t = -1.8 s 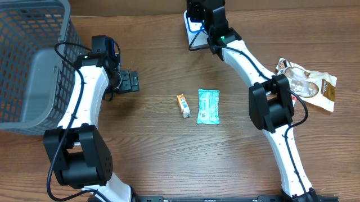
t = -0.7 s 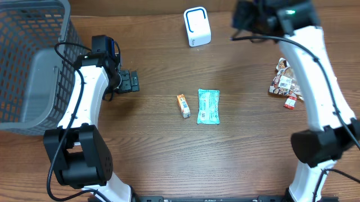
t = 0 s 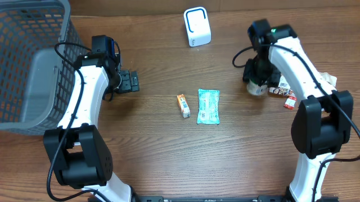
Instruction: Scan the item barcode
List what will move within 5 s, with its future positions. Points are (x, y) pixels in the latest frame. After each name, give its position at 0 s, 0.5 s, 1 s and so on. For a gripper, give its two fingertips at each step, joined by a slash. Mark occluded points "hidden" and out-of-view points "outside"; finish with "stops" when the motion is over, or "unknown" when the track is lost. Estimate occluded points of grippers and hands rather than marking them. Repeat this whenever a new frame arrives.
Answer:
jar with green lid: (257, 86) (259, 94) (261, 96) (261, 96) (261, 96) (261, 96) (261, 96) (261, 96) hidden (261, 96) (261, 96)
robot's right gripper: (250, 82)/(267, 85) (246, 95)/(273, 98) (249, 86)/(277, 89) (252, 81)/(280, 88) (254, 94)/(270, 98) (254, 96)/(270, 96) (252, 94)/(275, 93) (230, 75)/(247, 76) (202, 93)/(216, 92) (206, 99)/(220, 99) (201, 100)/(214, 100)

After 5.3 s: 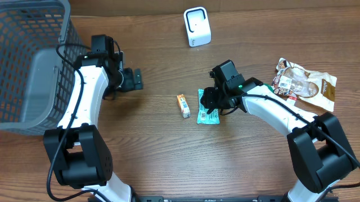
robot's left gripper: (116, 90)/(141, 84) (145, 91)/(164, 83) (168, 99)/(181, 96) (180, 108)/(192, 105) (177, 109)/(188, 106) (178, 109)/(187, 106) (177, 109)/(183, 107) (178, 109)/(178, 109) (182, 111)/(182, 111) (182, 107)/(182, 107) (178, 110)/(181, 109)
robot's right gripper: (202, 101)/(212, 102) (200, 107)/(200, 107) (205, 104)/(212, 104) (209, 104)/(217, 105) (209, 104)/(217, 105) (209, 104)/(217, 105) (209, 105)/(218, 106) stops

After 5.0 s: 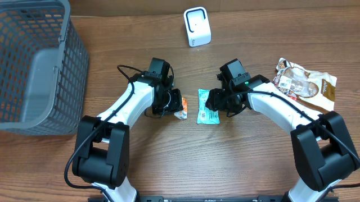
small orange and white pack: (181, 108) (173, 109) (173, 109) (173, 109) (173, 109) (173, 109) (174, 110) (175, 110) stops
robot's left gripper: (178, 110)/(181, 109) (164, 112)/(178, 109) (160, 112)/(173, 109) (129, 96)/(153, 90) (117, 98)/(143, 92) stops
robot's right gripper: (207, 105)/(220, 106) (207, 105)/(221, 107) (195, 106)/(210, 105) (170, 105)/(185, 102) (172, 108)/(187, 106) (175, 108)/(182, 107) (177, 110)/(181, 109) (179, 110)/(179, 110) (180, 110)/(180, 110) (182, 108)/(182, 108) (183, 108)/(183, 108)

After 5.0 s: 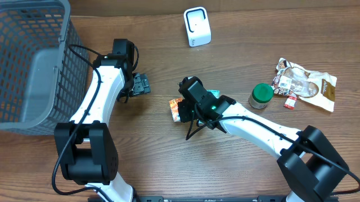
small orange and white pack: (178, 109) (189, 89) (195, 38) hidden hidden (199, 10) (198, 11) (197, 14) hidden (232, 96) (237, 99)
robot's right gripper: (183, 108)/(183, 108) (201, 94)/(201, 94) (205, 34)/(205, 34) (199, 4)/(199, 4) (205, 5)/(206, 5) (204, 8)/(204, 8) (201, 15)/(201, 15) (202, 14)/(202, 14) (229, 40)/(229, 40) (235, 91)/(235, 91) (243, 97)/(243, 97)

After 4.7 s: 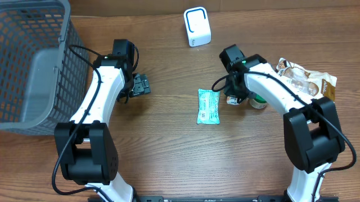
jar with green lid: (261, 97) (271, 100) (279, 102) (280, 102) (280, 102) stops
small orange and white pack: (233, 97) (240, 100) (245, 103) stops
robot's right gripper: (240, 93)/(240, 93) (247, 99)/(247, 99) (250, 103)/(267, 107) (226, 84)/(251, 90) (212, 95)/(229, 97) (208, 99)/(222, 99) (222, 109)/(222, 109) (208, 118)/(212, 118) (211, 122)/(218, 122) (215, 109)/(230, 111) (212, 112)/(226, 113)

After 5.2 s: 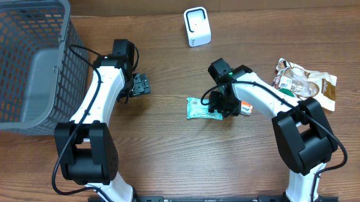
teal wipes packet: (205, 108) (205, 109) (205, 109) (205, 109) (206, 110) (206, 107) (202, 98) (195, 101) (195, 93) (200, 79) hidden
robot's right gripper: (212, 112)/(226, 113) (213, 113)/(224, 114) (213, 110)/(229, 112) (210, 109)/(226, 111) (214, 112)/(222, 114) (217, 111)/(217, 111) (213, 99)/(213, 99) (207, 102)/(207, 102) (207, 99)/(207, 99) (211, 68)/(211, 68) (213, 5)/(213, 5)

